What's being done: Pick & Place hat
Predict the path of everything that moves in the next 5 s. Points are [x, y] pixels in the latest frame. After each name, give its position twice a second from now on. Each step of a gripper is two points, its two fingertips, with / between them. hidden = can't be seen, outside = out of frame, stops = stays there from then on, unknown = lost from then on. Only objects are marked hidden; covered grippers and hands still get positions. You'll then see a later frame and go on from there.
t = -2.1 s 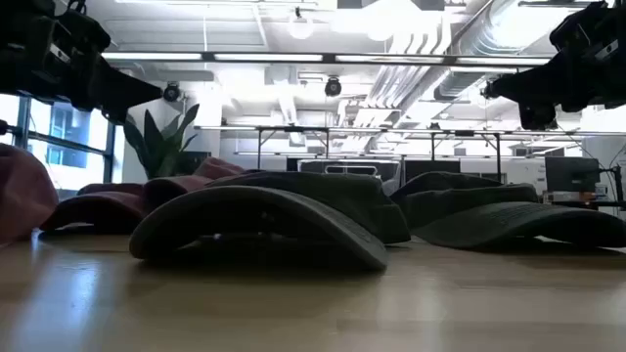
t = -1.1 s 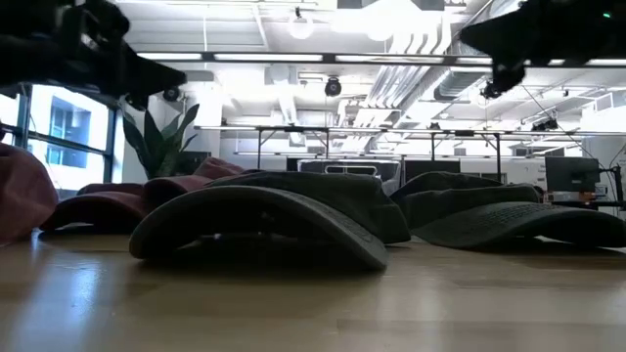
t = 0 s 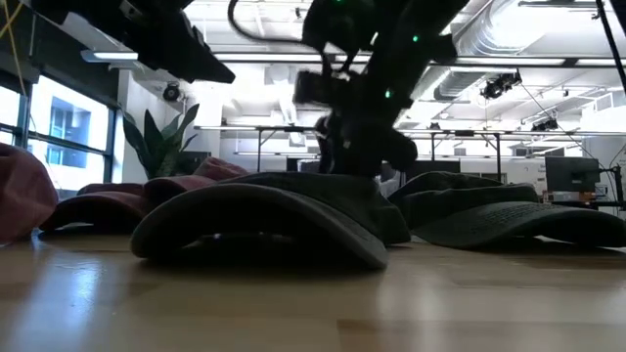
dark green baseball cap: [276, 215] [281, 197] [296, 170] [313, 141] [299, 132] [313, 135] [289, 127] [285, 128] [311, 138] [308, 142] [305, 147]
robot's left gripper: [233, 80]/[233, 80] [234, 54]/[234, 54] outside [283, 0]/outside outside outside outside outside outside outside outside
robot's right gripper: [316, 231]/[311, 220] [325, 182]/[324, 182] [335, 23]/[334, 25] [328, 18]/[328, 18] [332, 21]/[330, 22] [334, 1]/[326, 9] [374, 43]/[338, 66] [353, 72]/[311, 101] outside/[463, 47] outside/[389, 34] outside

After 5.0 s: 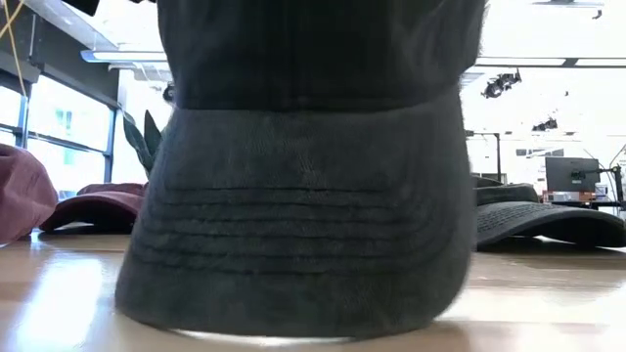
dark green baseball cap: [305, 147] [294, 144] [289, 131] [299, 128] [316, 134] [333, 139] [323, 143] [314, 147] [299, 151] [284, 152] [297, 150]
robot's right gripper: outside [370, 13]/[367, 15] outside outside outside outside outside [524, 12]/[413, 71] [512, 54]/[415, 101] outside/[333, 12] outside/[291, 7]

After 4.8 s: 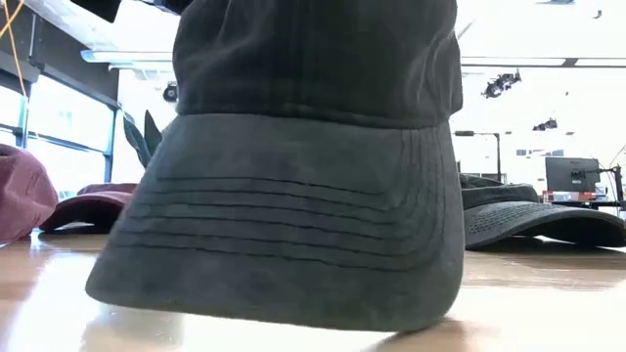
dark green baseball cap: [297, 152] [295, 147] [319, 82] [342, 18] [343, 74] [344, 124] [344, 150] [346, 167] [347, 174] stops
robot's left gripper: outside outside outside outside [195, 72]/[156, 48] [210, 94]/[172, 73] stops
robot's right gripper: outside outside/[297, 6] outside outside [349, 45]/[349, 45] [339, 105]/[339, 104] [333, 137]/[332, 137] [339, 142]/[338, 139] [342, 137]/[342, 130] [376, 112]/[378, 110] [389, 170]/[391, 168]

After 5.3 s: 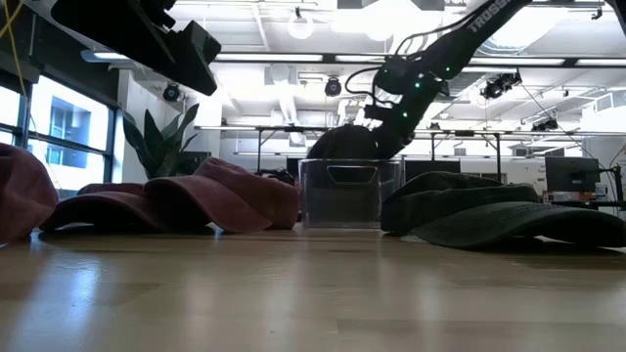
maroon baseball cap: [225, 196] [225, 196] [225, 196] [225, 196] [225, 196] [225, 196] [226, 195] [229, 180] [234, 83] [237, 80] [237, 102]
robot's left gripper: [210, 92]/[172, 72] [210, 92]/[172, 72] [214, 93]/[178, 76] [221, 102]/[195, 93] [250, 96]/[251, 96] [231, 145]/[239, 143] [233, 188]/[236, 188] [243, 118]/[243, 118] outside [258, 10]/[258, 10] outside
robot's right gripper: [370, 176]/[371, 175] [373, 175]/[376, 173] [402, 118]/[408, 117] [394, 65]/[389, 74] [380, 102]/[374, 107] [377, 104]/[371, 107] [379, 110]/[373, 112] [380, 111]/[373, 113] [390, 76]/[375, 84] [405, 52]/[374, 63] [338, 98]/[338, 92]

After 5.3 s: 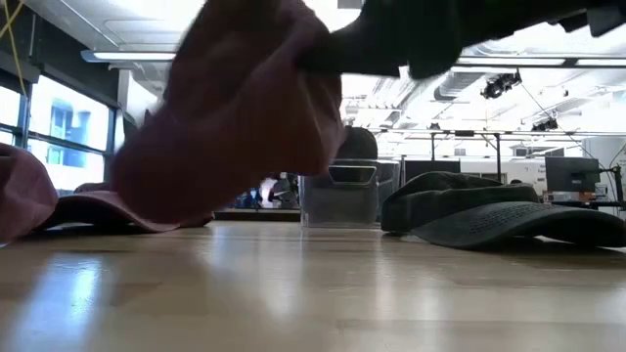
maroon baseball cap: [237, 115] [216, 127] [198, 136] [181, 145] [172, 151] [164, 169] [205, 205] [230, 202] [248, 208] [244, 220] [253, 210]
robot's left gripper: outside [252, 1]/[252, 1] [236, 41]/[236, 41] [239, 52]/[239, 52] [249, 41]/[249, 41] [236, 45]/[234, 34] [296, 104]/[280, 98] [267, 184]/[175, 125] [231, 94]/[108, 37] [256, 147]/[224, 115] [280, 180]/[236, 117]
robot's right gripper: [294, 97]/[307, 90] [289, 146]/[288, 146] [332, 180]/[326, 181] [274, 185]/[281, 186] [238, 154]/[243, 162] [282, 194]/[282, 195] [351, 200]/[348, 201] [390, 198]/[388, 198] [437, 212]/[435, 212] [401, 194]/[399, 194] [390, 195]/[388, 195]

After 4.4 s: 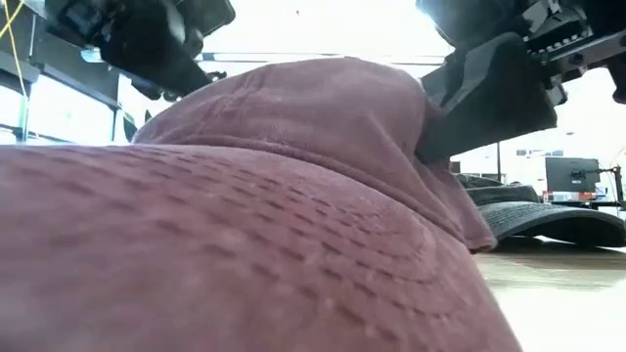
maroon baseball cap: [245, 220] [241, 220] [301, 172] [276, 111] [284, 137] [297, 139] [319, 156] [313, 158] [315, 154] [317, 149] [333, 139]
robot's left gripper: [252, 134]/[221, 107] [275, 185]/[232, 124] [255, 47]/[250, 40] [242, 12]/[239, 10] [265, 67]/[219, 33] [323, 17]/outside [309, 41]/[298, 17] [306, 20]/[303, 15] outside outside [298, 18]/outside
robot's right gripper: [406, 197]/[405, 197] [395, 195]/[394, 195] [395, 107]/[394, 107] [358, 88]/[358, 88] [354, 98]/[354, 98] [359, 107]/[358, 107] [386, 87]/[370, 97] [440, 7]/[357, 70] outside/[402, 37] [360, 14]/[328, 53] [345, 32]/[341, 37]

